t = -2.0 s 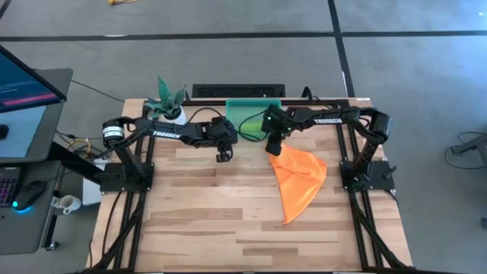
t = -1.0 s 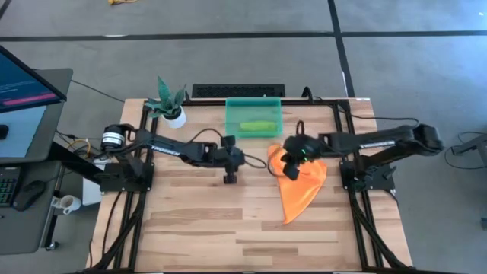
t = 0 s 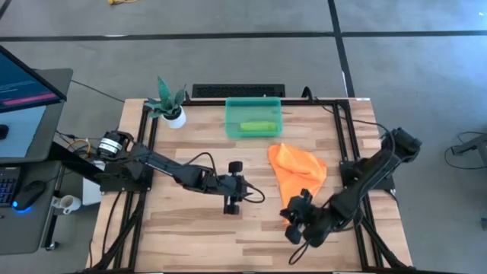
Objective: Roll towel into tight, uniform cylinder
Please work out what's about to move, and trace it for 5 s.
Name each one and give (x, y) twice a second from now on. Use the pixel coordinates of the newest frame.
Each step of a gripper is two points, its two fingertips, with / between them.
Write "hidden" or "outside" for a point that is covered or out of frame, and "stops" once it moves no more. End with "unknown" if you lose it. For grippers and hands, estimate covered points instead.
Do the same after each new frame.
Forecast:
orange towel: (297, 177) (297, 177) (297, 177) (297, 177) (297, 177) (296, 176) (278, 195) stops
robot's left gripper: (254, 187)/(253, 193) (245, 191)/(244, 197) (245, 191)/(245, 197) (245, 191)/(245, 197) (242, 194)/(242, 199) (241, 197)/(241, 203) (247, 188)/(247, 193) (254, 183)/(252, 188) (249, 175)/(246, 179) (251, 175)/(249, 179) (250, 171)/(248, 174)
robot's right gripper: (279, 214)/(280, 212) (280, 216)/(281, 213) (286, 209)/(288, 207) (283, 206)/(286, 203) (278, 198)/(283, 194) (279, 199)/(284, 195) (267, 226)/(269, 221) (270, 228)/(272, 224) (272, 224)/(273, 220) stops

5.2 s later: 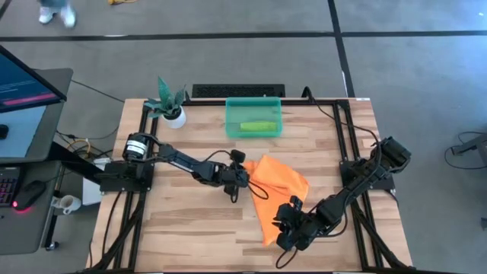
orange towel: (275, 192) (263, 191) (250, 191) (245, 192) (243, 191) (242, 190) (243, 188) (245, 181) stops
robot's left gripper: (244, 171)/(243, 172) (228, 176)/(228, 176) (212, 186)/(212, 186) (206, 191)/(206, 191) (204, 198)/(204, 198) (209, 214)/(209, 214) (213, 214)/(213, 214) (217, 206)/(217, 206) stops
robot's right gripper: (272, 224)/(273, 219) (272, 224)/(273, 219) (265, 222)/(267, 213) (258, 220)/(260, 208) (249, 221)/(250, 208) (248, 231)/(248, 218) (256, 226)/(259, 215) (266, 204)/(270, 193) (276, 218)/(279, 206) (283, 215)/(287, 203) (282, 213)/(287, 203)

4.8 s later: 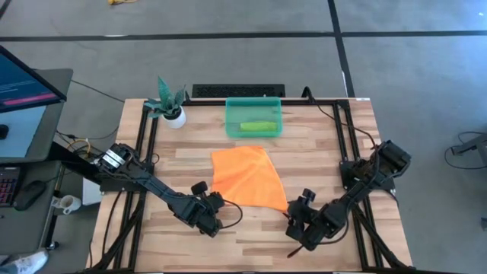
orange towel: (246, 179) (246, 179) (246, 180) (244, 181) (240, 181) (243, 174) (243, 164) (243, 154) (241, 190) (239, 194) (239, 187)
robot's left gripper: (218, 204)/(218, 204) (218, 204)/(218, 204) (218, 203)/(218, 203) (214, 194)/(214, 194) (209, 175)/(209, 175) (207, 140)/(207, 140) (197, 117)/(197, 117) (197, 146)/(197, 146) (193, 197)/(193, 197) (197, 212)/(197, 212) (192, 188)/(192, 188)
robot's right gripper: (283, 213)/(287, 202) (283, 212)/(288, 202) (284, 208)/(287, 203) (278, 216)/(279, 215) (289, 199)/(289, 198) (286, 171)/(286, 171) (290, 134)/(290, 134) (286, 159)/(286, 159) (276, 222)/(276, 221) (279, 223)/(279, 223) (274, 190)/(274, 189)

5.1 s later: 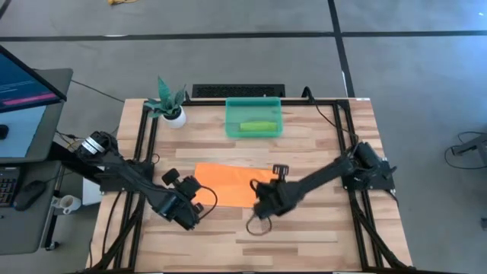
orange towel: (239, 186) (239, 184) (239, 183) (239, 183) (239, 183) (239, 183) (239, 183) (238, 182) (232, 177) stops
robot's left gripper: (193, 187)/(193, 187) (195, 179)/(195, 179) (196, 171)/(196, 171) (195, 170)/(196, 172) (187, 165)/(188, 168) (215, 180)/(217, 183) (229, 181)/(231, 184) (212, 179)/(214, 181) (217, 162)/(218, 164) (247, 188)/(248, 192) (250, 204)/(250, 207)
robot's right gripper: (273, 183)/(273, 183) (274, 177)/(274, 176) (275, 174)/(275, 174) (273, 174)/(273, 174) (272, 177)/(274, 172) (287, 173)/(290, 163) (276, 190)/(280, 181) (265, 187)/(268, 178) (269, 169)/(273, 161) (273, 174)/(276, 167) (273, 172)/(276, 165)

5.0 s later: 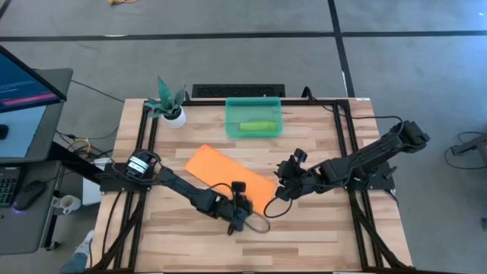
orange towel: (231, 180) (226, 191) (226, 191) (230, 195) (234, 198) (238, 202) (238, 203) (237, 203) (237, 201) (237, 193) (237, 193)
robot's left gripper: (250, 204)/(250, 207) (221, 224)/(219, 227) (205, 193)/(204, 196) (217, 169)/(218, 172) (220, 163)/(221, 166) (236, 175)/(237, 178) (237, 174)/(237, 177) (228, 201)/(228, 204) (224, 189)/(223, 192) (226, 175)/(225, 178) (215, 204)/(215, 208)
robot's right gripper: (273, 172)/(276, 165) (273, 172)/(276, 165) (273, 172)/(276, 165) (272, 172)/(276, 165) (272, 172)/(275, 165) (272, 174)/(275, 168) (272, 183)/(274, 176) (270, 188)/(272, 181) (269, 188)/(272, 181) (268, 189)/(270, 182) (263, 211)/(264, 204)

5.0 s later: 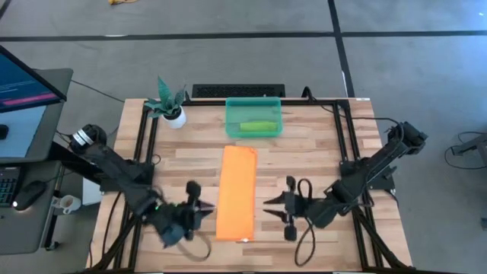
orange towel: (237, 193) (237, 193) (237, 193) (237, 193) (237, 193) (237, 193) (237, 193) (237, 195) (239, 198) (234, 218) (234, 217)
robot's left gripper: (215, 204)/(215, 208) (209, 226)/(208, 230) (212, 225)/(209, 234) (217, 235)/(213, 245) (221, 232)/(218, 241) (222, 233)/(218, 243) (225, 228)/(222, 238) (224, 230)/(223, 233) (223, 237)/(223, 237) (220, 257)/(220, 257) (218, 245)/(218, 245)
robot's right gripper: (263, 211)/(264, 204) (258, 233)/(257, 226) (251, 234)/(250, 228) (247, 247)/(245, 234) (247, 249)/(244, 236) (248, 248)/(245, 235) (248, 245)/(247, 233) (249, 244)/(248, 237) (250, 247)/(250, 246) (249, 267)/(249, 266) (249, 251)/(249, 251)

